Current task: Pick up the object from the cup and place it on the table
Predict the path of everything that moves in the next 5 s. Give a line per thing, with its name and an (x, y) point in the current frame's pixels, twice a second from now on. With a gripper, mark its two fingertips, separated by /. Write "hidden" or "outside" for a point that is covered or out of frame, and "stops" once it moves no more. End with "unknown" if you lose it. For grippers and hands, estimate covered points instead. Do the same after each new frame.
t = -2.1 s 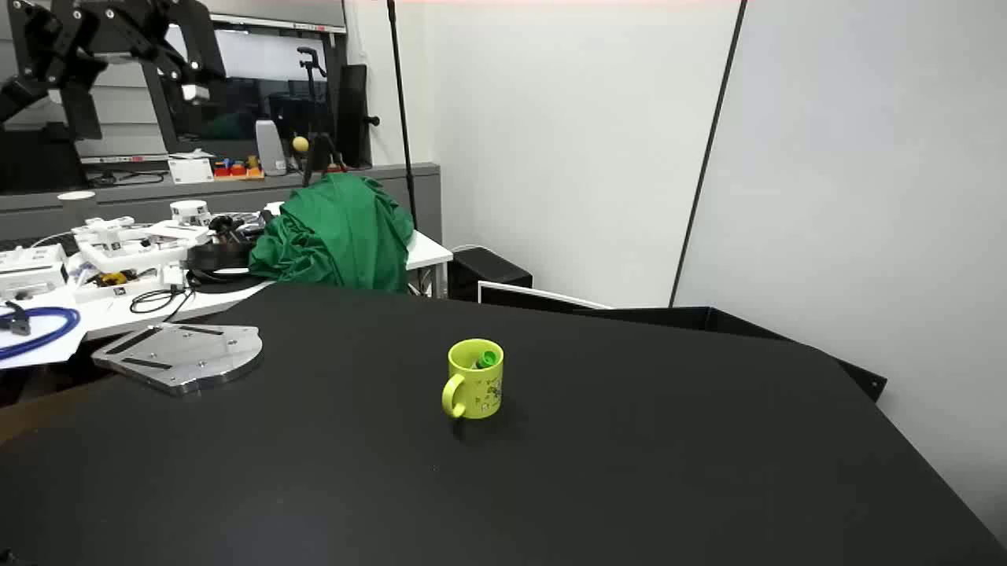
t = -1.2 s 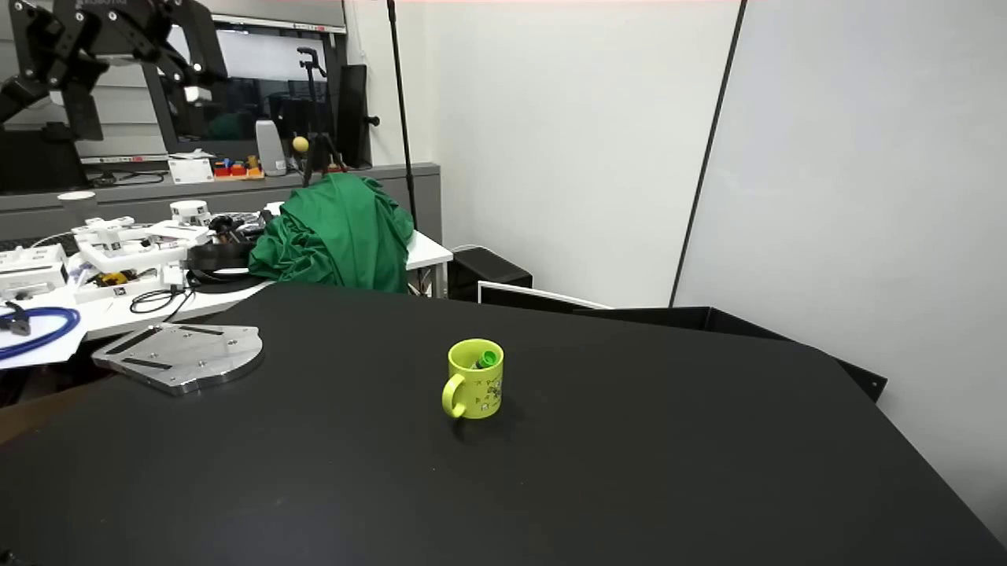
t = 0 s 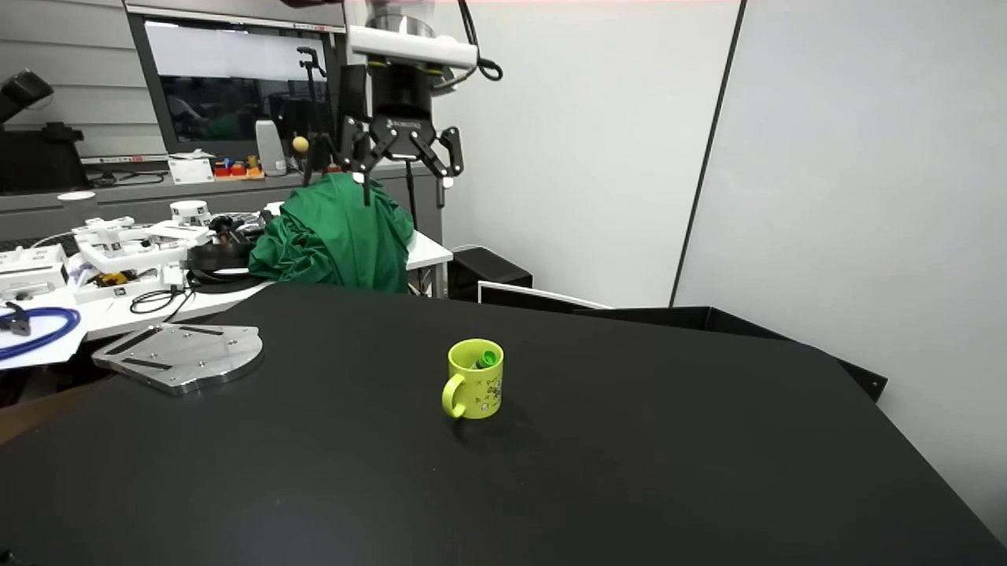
gripper: (440, 208)/(374, 206) (485, 239)/(434, 238) (506, 290)/(456, 288) (514, 313)/(464, 311) (514, 310)/(465, 309) (524, 307)/(476, 309) (524, 322)/(478, 325) (519, 337)/(472, 339) (509, 341)/(462, 342) (504, 346)/(454, 345) (496, 346)/(445, 344)

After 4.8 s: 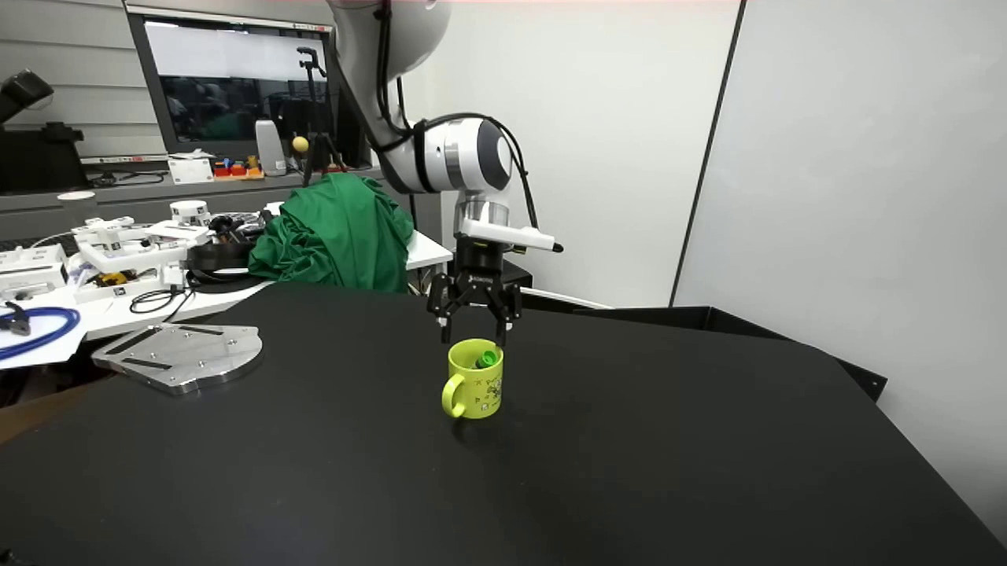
green glue stick: (478, 379) (478, 379) (478, 379) (478, 379) (475, 380) (472, 380) (470, 377) (465, 363) (450, 341) (449, 323) (459, 310)
gripper: (499, 346)/(449, 344) (493, 347)/(442, 345) (493, 350)/(442, 347) (495, 352)/(443, 348) (490, 357)/(447, 354) (479, 361)/(462, 360) (484, 361)/(466, 360) (479, 343)/(462, 341) (462, 313)/(444, 310) (457, 296)/(440, 293) (455, 274)/(437, 271)

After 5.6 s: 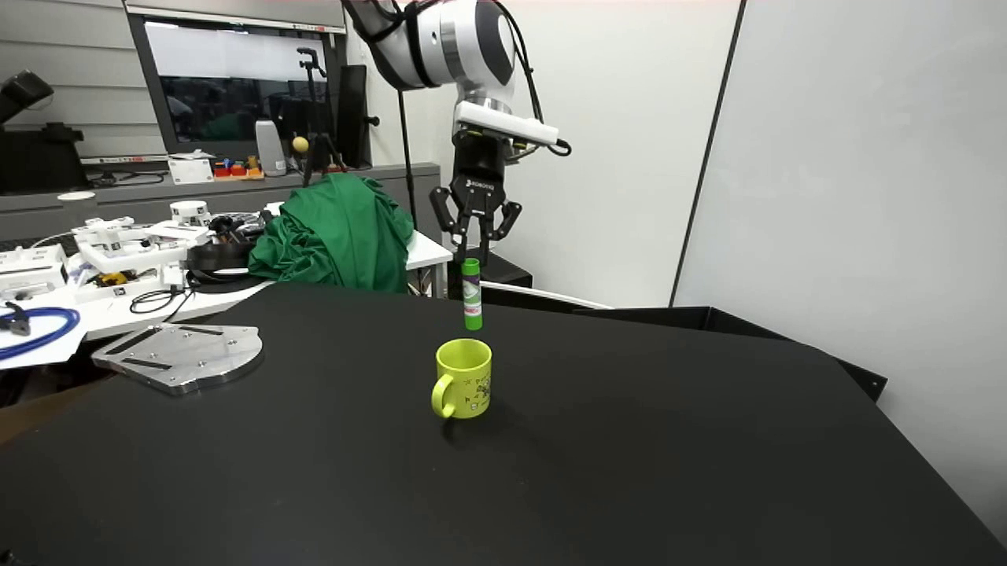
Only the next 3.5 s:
green glue stick: (472, 294) (514, 322) (555, 370) (579, 385) (575, 388) (560, 399) stops
gripper: (481, 266)/(463, 264) (526, 287)/(507, 285) (564, 344)/(544, 344) (587, 365)/(569, 368) (584, 384)/(567, 387) (568, 408)/(550, 409) (574, 419)/(556, 419) (576, 425)/(558, 426)

